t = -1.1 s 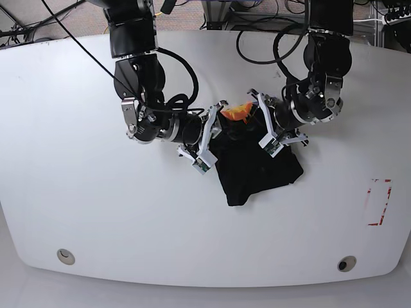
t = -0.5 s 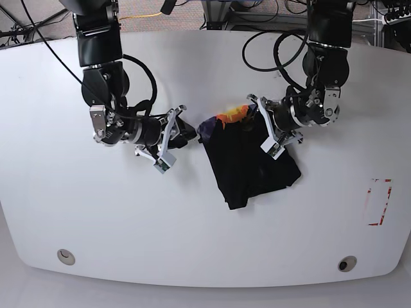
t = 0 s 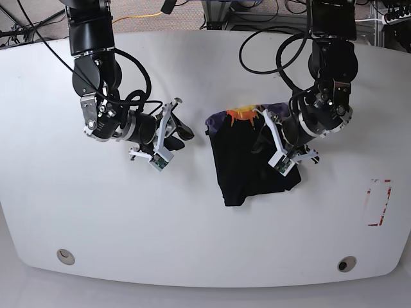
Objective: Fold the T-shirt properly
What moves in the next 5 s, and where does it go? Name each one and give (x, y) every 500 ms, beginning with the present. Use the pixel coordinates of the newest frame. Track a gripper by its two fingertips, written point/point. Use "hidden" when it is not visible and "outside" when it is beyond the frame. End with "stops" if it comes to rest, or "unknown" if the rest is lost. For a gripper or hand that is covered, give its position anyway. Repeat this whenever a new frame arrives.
black T-shirt with colorful print: (252, 152) (252, 155) (287, 152) (363, 133) (404, 116) (409, 110) stops
robot's left gripper: (264, 166)/(253, 158) (252, 176)/(227, 170) (270, 161)/(247, 154) (373, 139)/(352, 132) (409, 123)/(390, 115) (399, 149)/(378, 138) (347, 140)/(324, 136) (316, 74)/(293, 69) outside outside (296, 4)/(280, 4)
robot's right gripper: (191, 140)/(184, 148) (191, 135)/(183, 143) (159, 149)/(151, 155) (158, 151)/(148, 158) (161, 139)/(152, 146) (147, 141)/(138, 147) (129, 136)/(120, 140) (115, 75)/(106, 77) (127, 5)/(119, 6) outside (146, 3)/(138, 3)

